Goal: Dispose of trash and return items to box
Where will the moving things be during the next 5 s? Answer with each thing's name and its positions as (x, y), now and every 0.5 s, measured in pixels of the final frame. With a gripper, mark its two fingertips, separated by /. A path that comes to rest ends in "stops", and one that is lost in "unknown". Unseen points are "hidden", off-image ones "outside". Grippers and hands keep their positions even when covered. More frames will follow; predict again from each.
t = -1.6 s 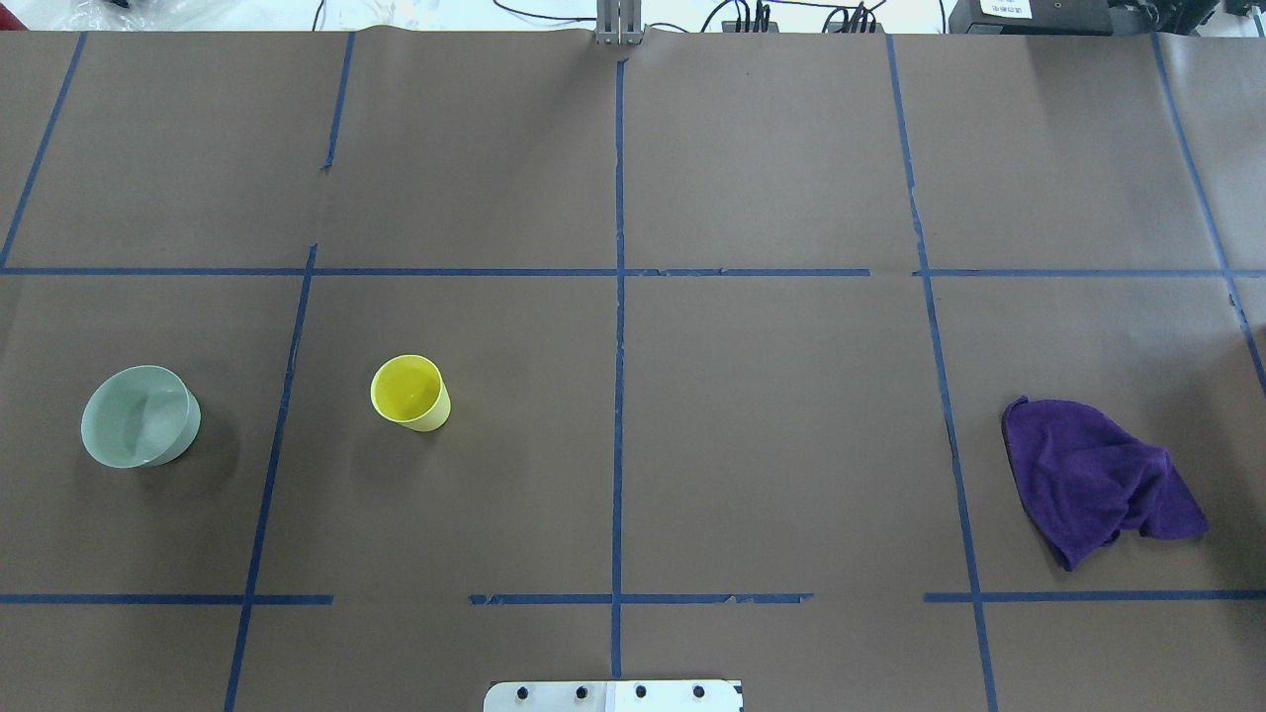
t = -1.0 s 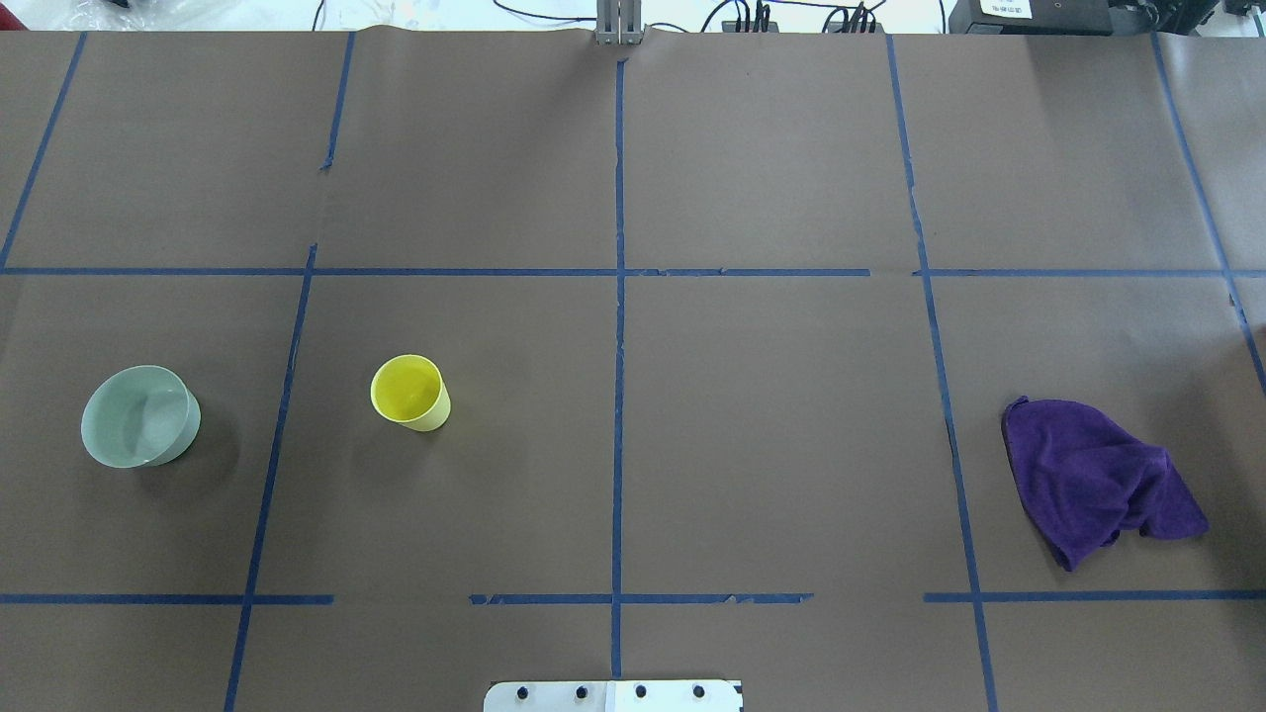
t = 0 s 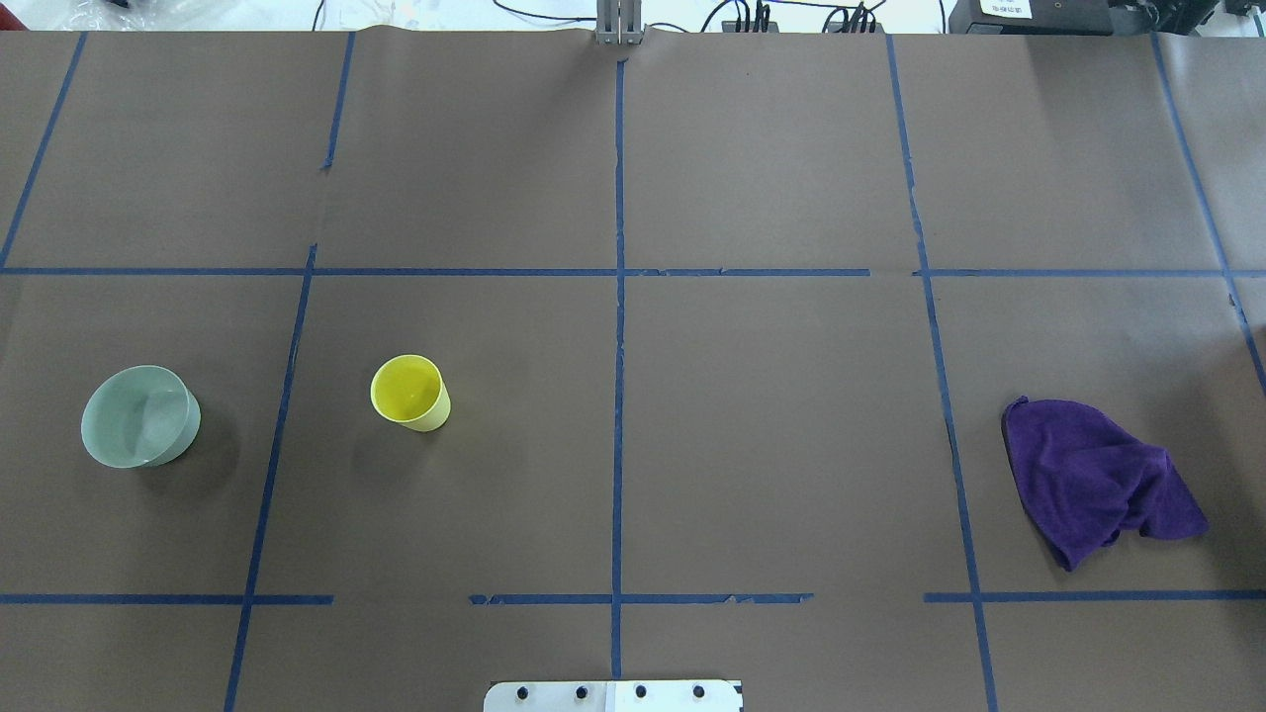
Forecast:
yellow cup: (411, 392) (411, 392) (411, 392) (411, 392) (411, 392) (411, 392) (412, 390) (396, 364) (307, 252) hidden hidden
robot's left gripper: outside outside/(9, 240) (256, 325)/(320, 331) (325, 399)/(398, 401) (330, 388)/(400, 389) (332, 383)/(401, 383) (352, 392)/(402, 392) (389, 384)/(392, 384) (289, 248)/(292, 248) (36, 175)/(39, 176) outside
robot's right gripper: outside outside outside outside outside outside outside outside (1258, 370)/outside (1151, 406)/(1210, 398) (1107, 429)/(1169, 424)

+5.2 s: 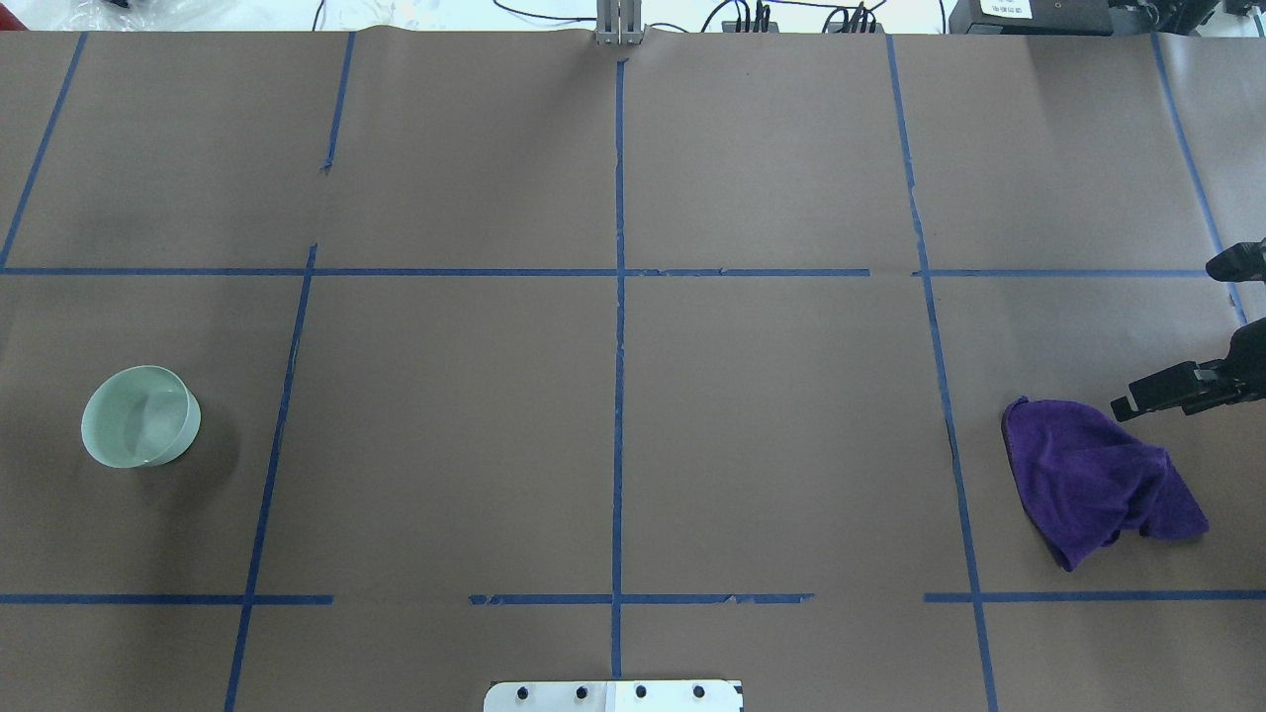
purple cloth: (1096, 479) (1096, 479) (1096, 479) (1096, 479) (1100, 465) (1106, 442) (1112, 419) (1194, 343) hidden hidden hidden
robot's left gripper: outside outside outside outside outside outside (6, 273)/(58, 284) (89, 323)/(148, 328) (95, 328)/(155, 333) (92, 337)/(154, 342) (124, 389)/(188, 393)
robot's right gripper: (1105, 428)/(1167, 423) (1106, 426)/(1168, 421) (1106, 431)/(1169, 427) (1099, 447)/(1162, 444) (1095, 466)/(1158, 463) (1106, 479)/(1136, 477) (1135, 438)/(1139, 438) outside outside outside outside

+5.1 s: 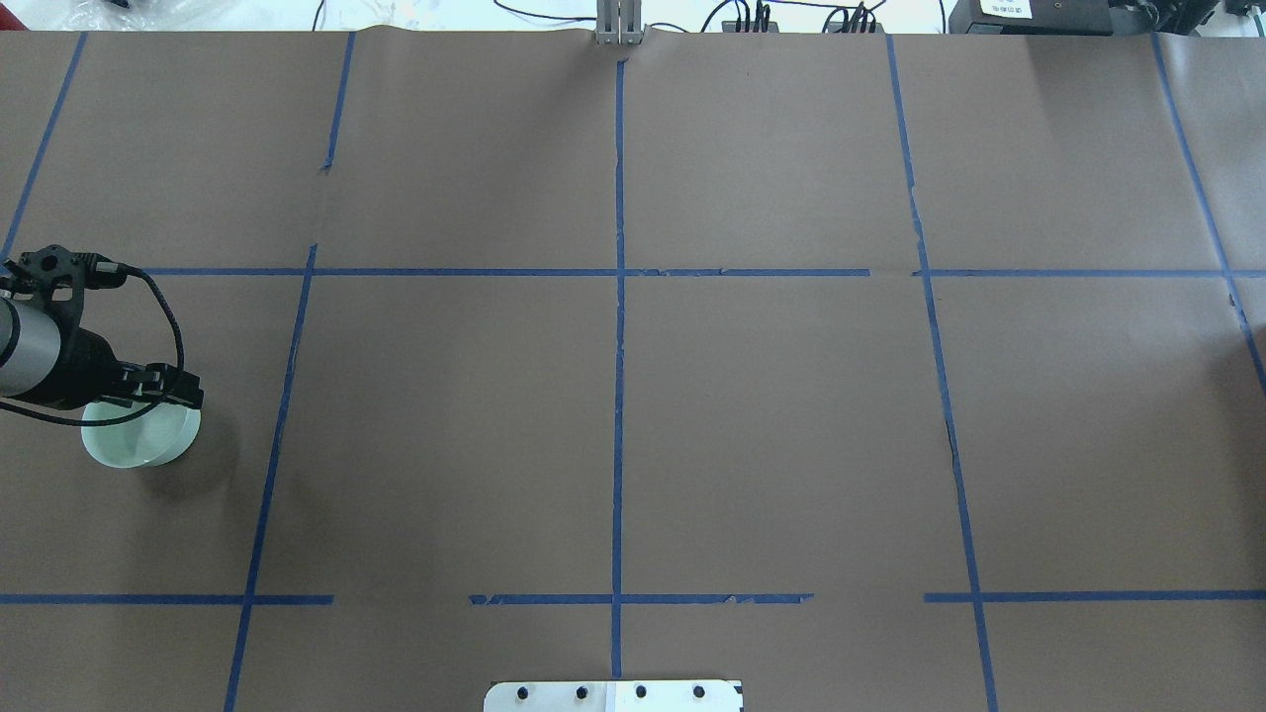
pale green bowl: (140, 417) (140, 417) (130, 393) (81, 323) hidden hidden hidden hidden hidden hidden hidden
robot's left gripper: (131, 395)/(196, 398) (165, 387)/(224, 390) (187, 388)/(213, 390) (178, 349)/(180, 350) outside outside outside outside outside outside outside/(31, 305)
robot's right gripper: outside outside outside outside outside (1252, 322)/outside (1241, 327)/outside (1242, 331)/outside (1242, 329)/outside (1261, 326)/outside outside

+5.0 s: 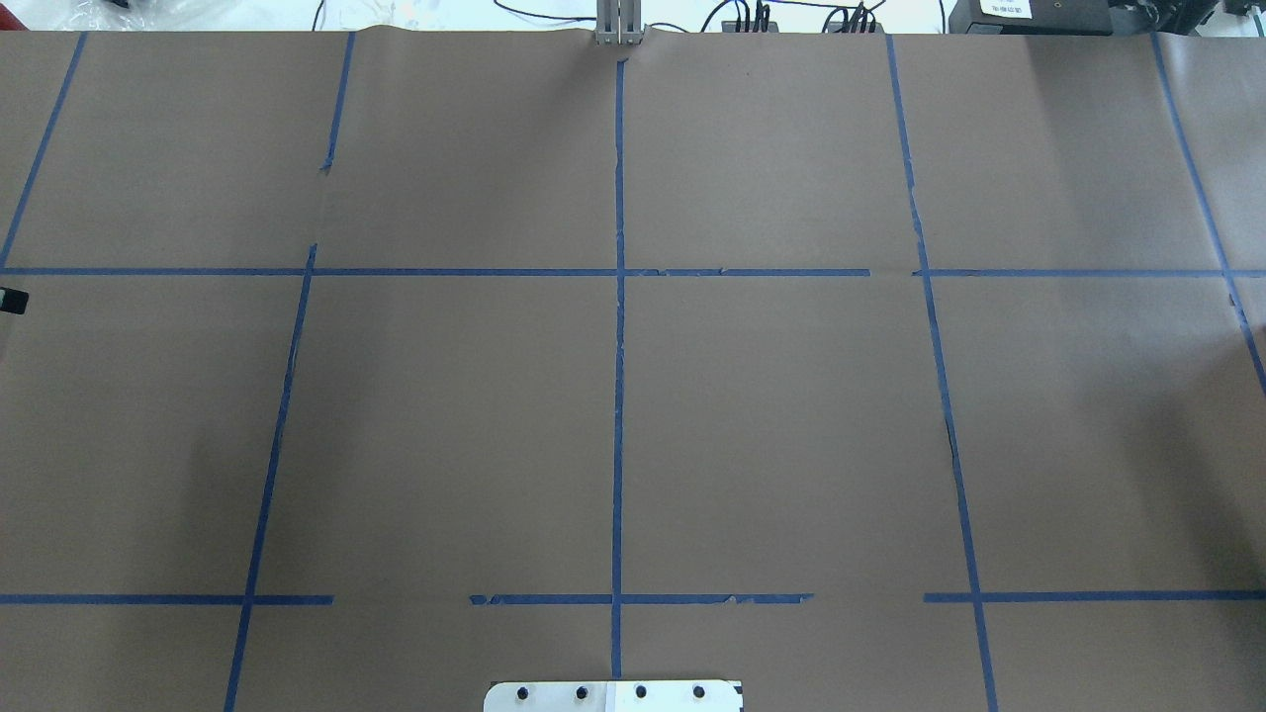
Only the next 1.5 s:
robot's left gripper: outside/(21, 303) outside/(2, 316) outside outside

